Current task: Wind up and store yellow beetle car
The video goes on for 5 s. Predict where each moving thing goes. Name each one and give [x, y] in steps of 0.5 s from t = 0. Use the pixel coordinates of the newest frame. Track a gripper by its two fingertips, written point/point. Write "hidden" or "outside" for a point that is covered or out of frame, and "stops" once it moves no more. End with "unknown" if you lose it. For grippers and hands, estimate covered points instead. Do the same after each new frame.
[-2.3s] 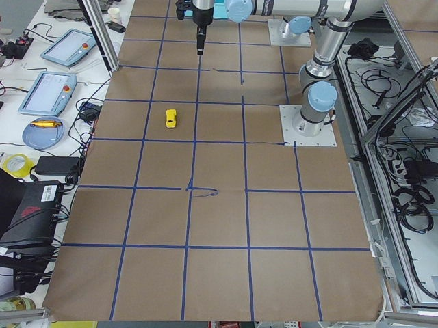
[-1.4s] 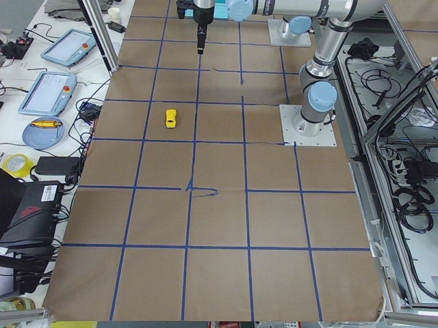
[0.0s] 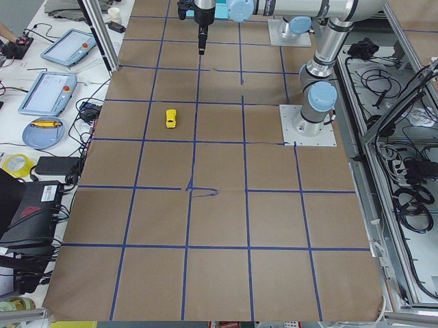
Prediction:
robot's left gripper: [202, 54]/[203, 41] [202, 55]/[203, 41] [202, 55]/[203, 41] [202, 55]/[203, 41] [202, 55]/[203, 41] [202, 55]/[203, 41] [201, 55]/[202, 41] [198, 60]/[201, 46] [188, 71]/[199, 60] [175, 92]/[192, 83] [169, 106]/[187, 103]

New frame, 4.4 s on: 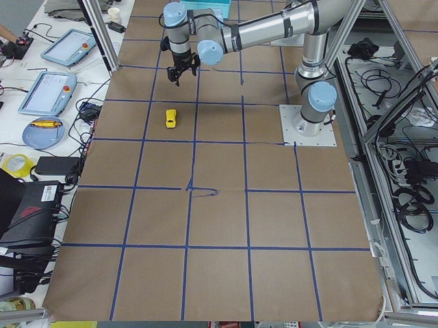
robot's left gripper: [179, 85]/[194, 76] [169, 103]/[187, 98] [167, 111]/[185, 110] [163, 115]/[180, 116] [162, 117]/[179, 117] [166, 117]/[175, 117] [166, 117]/[175, 118] [167, 117]/[175, 118] stops

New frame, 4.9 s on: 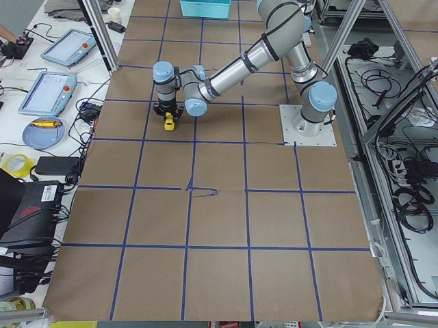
yellow beetle toy car: [169, 121] [169, 123] [169, 125] [169, 127] [169, 129] [169, 131] hidden hidden hidden hidden [183, 66]
robot's left gripper: [167, 120]/[175, 121] [166, 121]/[174, 122] [166, 124]/[174, 125] [166, 126]/[174, 127] [166, 128]/[174, 129] [166, 131]/[174, 132] [166, 131]/[176, 132] [161, 129]/[178, 131] stops

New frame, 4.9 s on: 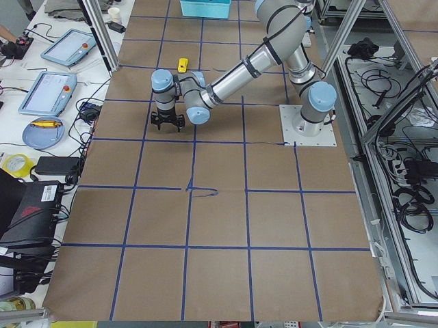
yellow beetle toy car: [183, 66] [183, 66] [183, 66] [183, 66] [183, 66] [183, 66] [183, 66] [183, 65] [183, 65] [183, 56] [181, 29]
robot's left gripper: [161, 129]/[179, 130] [160, 123]/[179, 122] [166, 91]/[183, 86] [184, 61]/[197, 52] [201, 50]/[209, 38] [206, 47]/[212, 34] [206, 44]/[209, 31] stops
robot's right gripper: outside outside [209, 3]/outside [206, 21]/[194, 14] [198, 32]/[184, 26] [194, 46]/[179, 41] [194, 59]/[180, 55] [194, 63]/[180, 60] [193, 65]/[181, 63] [190, 60]/[182, 58] [189, 31]/[182, 29]

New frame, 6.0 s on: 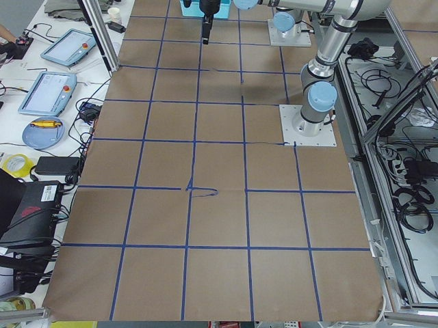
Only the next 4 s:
robot's right gripper: outside outside [215, 3]/[209, 3] outside outside outside outside stops

